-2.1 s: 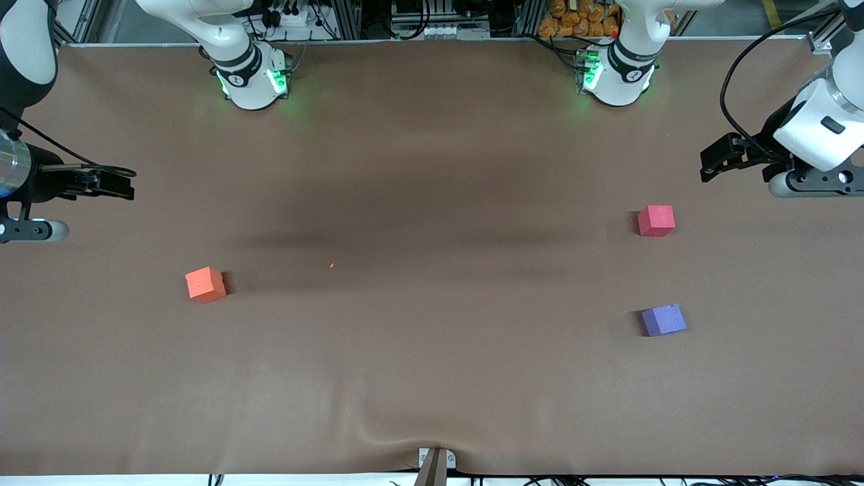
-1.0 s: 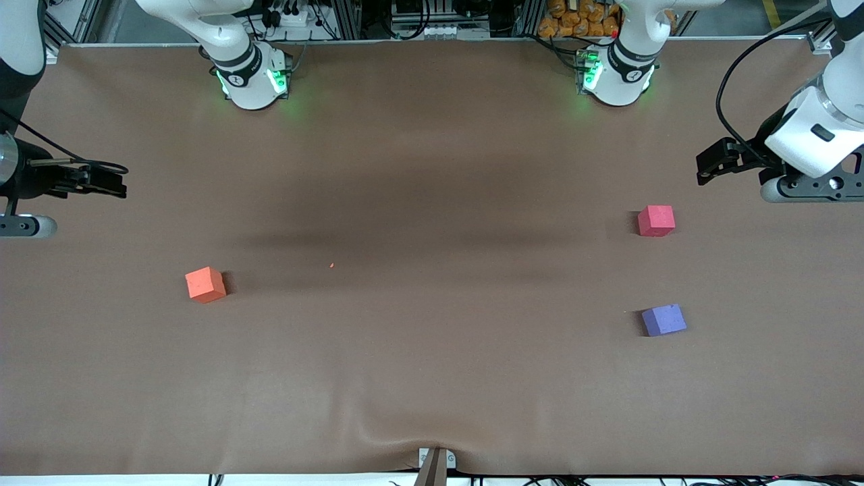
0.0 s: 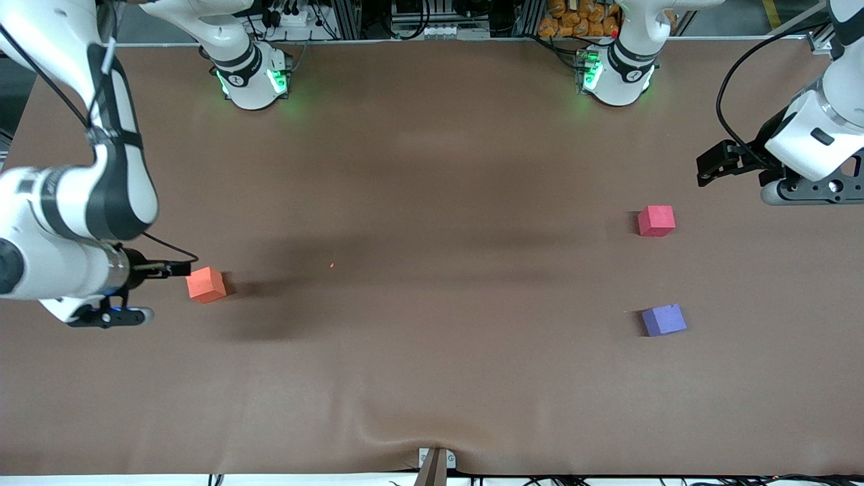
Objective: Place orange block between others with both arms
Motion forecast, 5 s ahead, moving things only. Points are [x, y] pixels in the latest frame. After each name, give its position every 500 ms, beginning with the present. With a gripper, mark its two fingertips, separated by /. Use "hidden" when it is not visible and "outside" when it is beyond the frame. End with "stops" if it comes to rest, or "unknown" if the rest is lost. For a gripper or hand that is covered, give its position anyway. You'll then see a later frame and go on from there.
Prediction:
orange block: [205, 285] [205, 285] [205, 285] [205, 285] [217, 285] [270, 283] [323, 282] [402, 256] [453, 241] [476, 234] [486, 231]
robot's left gripper: [701, 182]/[757, 181] [700, 183]/[756, 182] [699, 183]/[755, 182] [698, 183]/[754, 183] [697, 184]/[753, 184] [693, 188]/[747, 187] [691, 189]/[746, 189] [690, 190]/[745, 189] [682, 190]/[736, 191] [662, 195]/[715, 197] [631, 208]/[681, 209]
robot's right gripper: [143, 272]/[187, 271] [169, 293]/[207, 285] [175, 302]/[212, 292] [182, 295]/[217, 284] [191, 290]/[215, 282] [220, 303]/[240, 296] [312, 285]/[332, 284] [395, 255]/[415, 256] [447, 238]/[465, 241] [469, 231]/[486, 237] [479, 226]/[495, 235]

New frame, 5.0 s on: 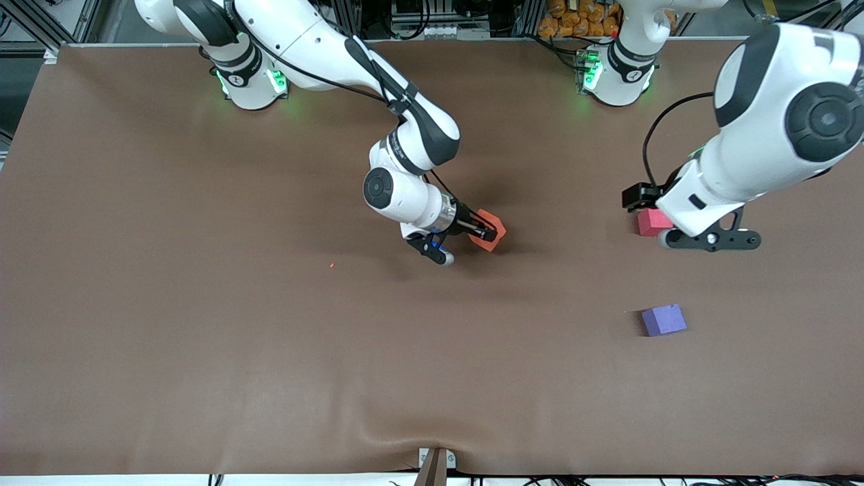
orange block: [486, 231] [494, 223] [495, 217] [498, 201] [498, 201] [498, 201] [498, 201] hidden hidden hidden hidden
robot's left gripper: [631, 208]/[681, 209] [619, 218]/[668, 217] [607, 228]/[655, 226] [595, 236]/[641, 234] [566, 230]/[611, 226] [542, 219]/[584, 214] [512, 208]/[550, 200] [485, 215]/[518, 202] [485, 213]/[516, 199] [485, 208]/[516, 194] [481, 207]/[511, 193]
robot's right gripper: [479, 226]/[495, 235] [485, 219]/[501, 229] [480, 214]/[506, 229] [467, 230]/[493, 246] [420, 253]/[450, 264] [353, 269]/[387, 276] [318, 271]/[352, 277] [263, 266]/[299, 270] [212, 272]/[252, 274] [158, 265]/[199, 268] [108, 249]/[158, 249]

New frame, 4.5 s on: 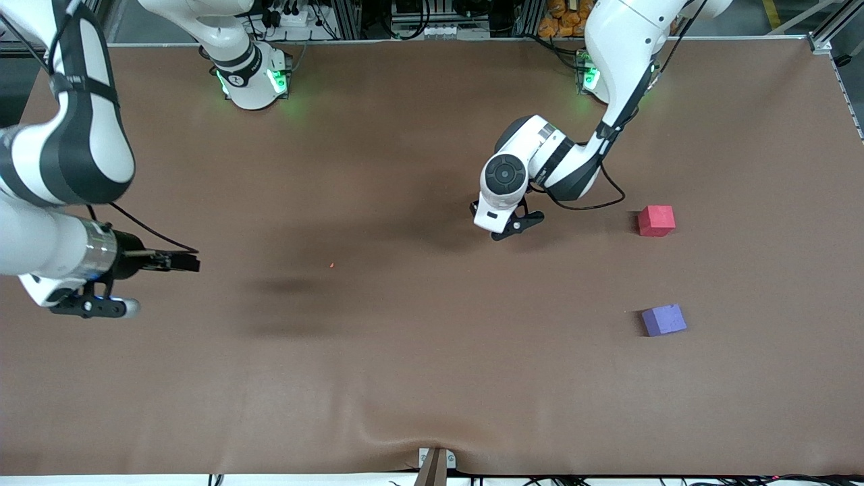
orange block: hidden hidden hidden [578, 255] [630, 262] [663, 267] stops
robot's left gripper: [484, 208]/[515, 194] [481, 207]/[511, 193] [493, 217]/[511, 206] [569, 259]/[587, 247] [627, 263]/[647, 254] [655, 269]/[677, 265] [656, 268]/[678, 266] [650, 267]/[672, 267] [649, 267]/[671, 266] [649, 268]/[669, 267] [652, 270]/[678, 269]
robot's right gripper: [154, 264]/[197, 266] [103, 247]/[153, 247] [84, 235]/[135, 234] [71, 234]/[121, 235] [48, 230]/[98, 233] [41, 230]/[92, 233] [38, 238]/[90, 242] [48, 237]/[98, 240] [52, 218]/[101, 221] [43, 210]/[95, 212] [45, 201]/[98, 202]

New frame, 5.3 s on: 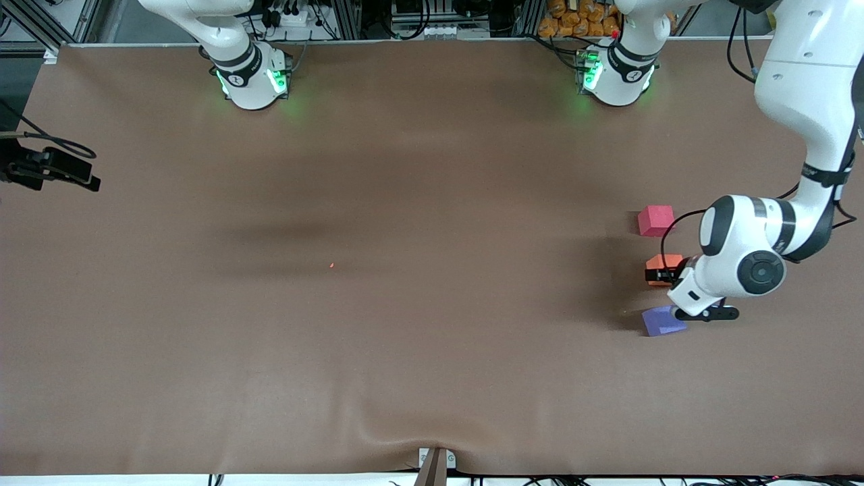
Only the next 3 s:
robot's left gripper: [653, 275]/[691, 274] [689, 280]/[734, 276] [728, 264]/[777, 259] [740, 234]/[794, 229] [744, 188]/[799, 183] [759, 151]/[817, 152] [755, 149]/[814, 151]

